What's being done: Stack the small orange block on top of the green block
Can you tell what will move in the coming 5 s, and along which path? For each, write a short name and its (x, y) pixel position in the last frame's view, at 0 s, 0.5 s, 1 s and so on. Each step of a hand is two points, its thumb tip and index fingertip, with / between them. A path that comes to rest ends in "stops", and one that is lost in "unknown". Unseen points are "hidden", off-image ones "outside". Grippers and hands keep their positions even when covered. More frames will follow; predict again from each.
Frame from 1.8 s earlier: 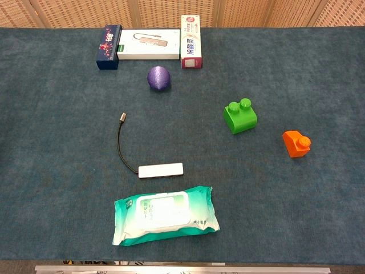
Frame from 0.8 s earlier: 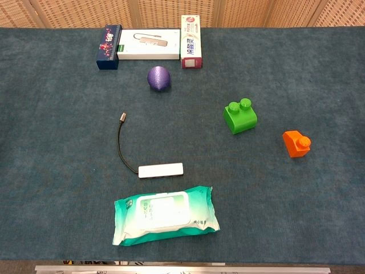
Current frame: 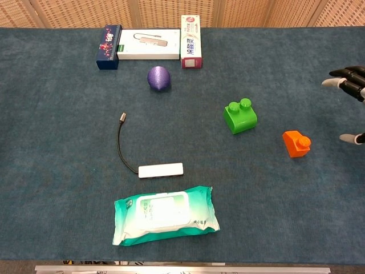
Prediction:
small orange block: (296, 144) (296, 144) (296, 144) (295, 144) (291, 146) (289, 147) (289, 147) (289, 147) (289, 147) (290, 148) (292, 131)
five-fingered robot hand: (340, 137)/(322, 84) (327, 144)/(306, 94) (317, 146)/(295, 98) (307, 148)/(283, 102) (298, 152)/(272, 106) (302, 152)/(276, 109) (303, 150)/(279, 117) (302, 150)/(281, 127) (299, 151)/(284, 135) (297, 151)/(286, 139) (300, 135)/(291, 122)

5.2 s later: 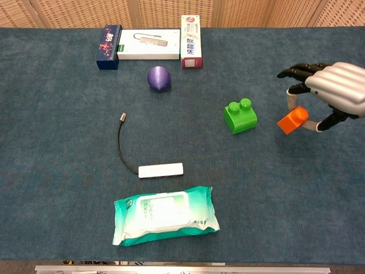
small orange block: (293, 120) (283, 86) (267, 80) (255, 85) (249, 89) (244, 93) (242, 96) (241, 99) stops
five-fingered robot hand: (302, 123)/(293, 110) (291, 89)/(283, 74) (274, 83)/(265, 69) (261, 88)/(253, 74) (255, 92)/(247, 78) (250, 96)/(242, 83) (248, 99)/(240, 86) (246, 101)/(238, 88) stops

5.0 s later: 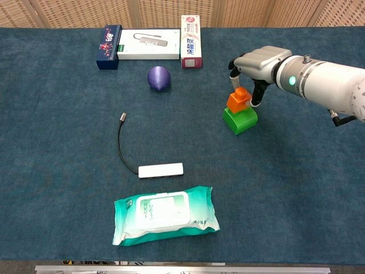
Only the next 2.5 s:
small orange block: (240, 100) (240, 102) (240, 105) (241, 106) stops
five-fingered robot hand: (246, 103)/(237, 90) (246, 105)/(237, 92) (247, 106)/(238, 94) (248, 108)/(238, 96) (251, 106)/(233, 82) (278, 95)/(255, 54)

